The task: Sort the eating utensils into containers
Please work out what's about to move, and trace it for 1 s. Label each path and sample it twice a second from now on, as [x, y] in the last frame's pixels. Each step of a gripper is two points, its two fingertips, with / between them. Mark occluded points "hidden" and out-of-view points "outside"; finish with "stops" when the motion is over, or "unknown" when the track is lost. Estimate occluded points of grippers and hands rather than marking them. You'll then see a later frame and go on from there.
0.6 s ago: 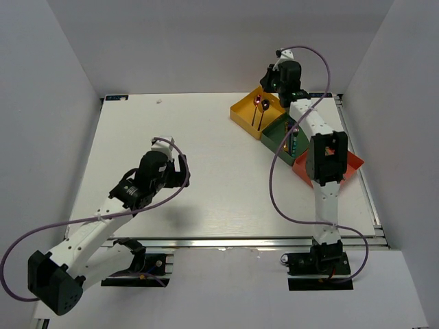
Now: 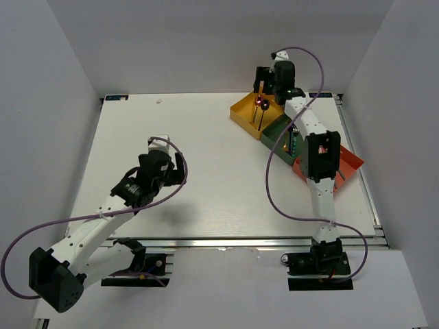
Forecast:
orange spoon: [259, 98] [255, 115] [254, 117]
robot's left gripper: [159, 171]/[183, 171] [121, 152]/[145, 142] [107, 168]/[131, 155]
robot's right gripper: [255, 85]/[273, 85] [299, 105]/[325, 106] [307, 167]/[332, 168]

